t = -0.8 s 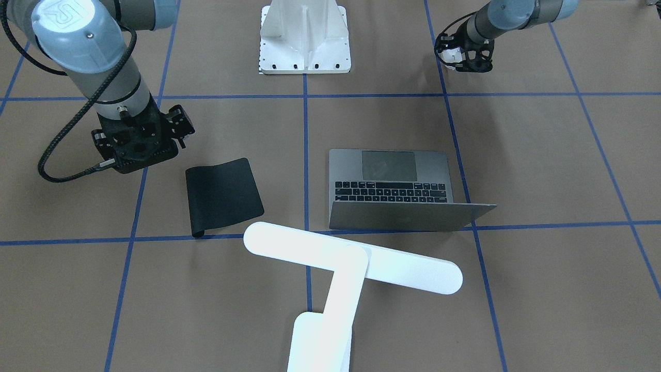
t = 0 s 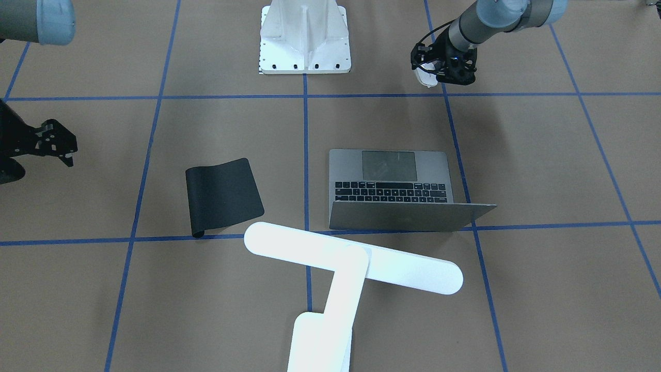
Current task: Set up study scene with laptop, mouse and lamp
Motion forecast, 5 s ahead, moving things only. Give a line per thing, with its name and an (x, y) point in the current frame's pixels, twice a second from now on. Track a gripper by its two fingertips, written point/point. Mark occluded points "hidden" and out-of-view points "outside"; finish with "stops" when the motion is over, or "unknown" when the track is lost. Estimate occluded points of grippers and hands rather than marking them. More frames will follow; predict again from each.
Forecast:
white computer mouse: (428, 73) (391, 88) (354, 103) (319, 117) (286, 129) (254, 150) (240, 166) (237, 179) (233, 192) stops
robot's left gripper: (434, 69)/(415, 66) (400, 81)/(378, 78) (371, 98)/(348, 94) (324, 116)/(300, 111) (290, 131)/(264, 127) (264, 151)/(238, 149) (251, 165)/(224, 162) (237, 171)/(210, 167) (235, 173)/(205, 169) (238, 163)/(199, 157) (313, 147)/(273, 137)
robot's right gripper: (69, 160)/(12, 172) (41, 160)/outside (1, 164)/outside outside outside outside outside outside outside outside outside

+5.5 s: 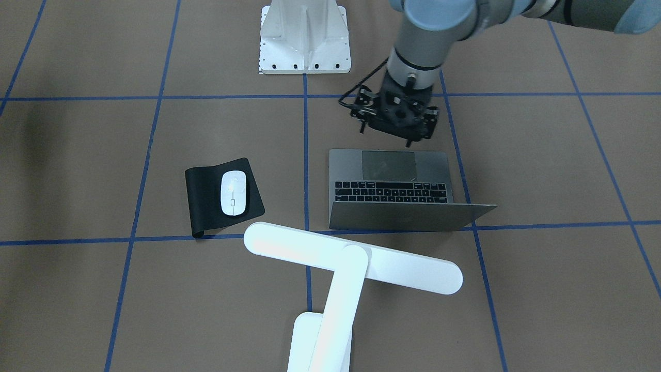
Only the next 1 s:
robot's left gripper: (420, 146)/(379, 133) (600, 176)/(554, 160) outside

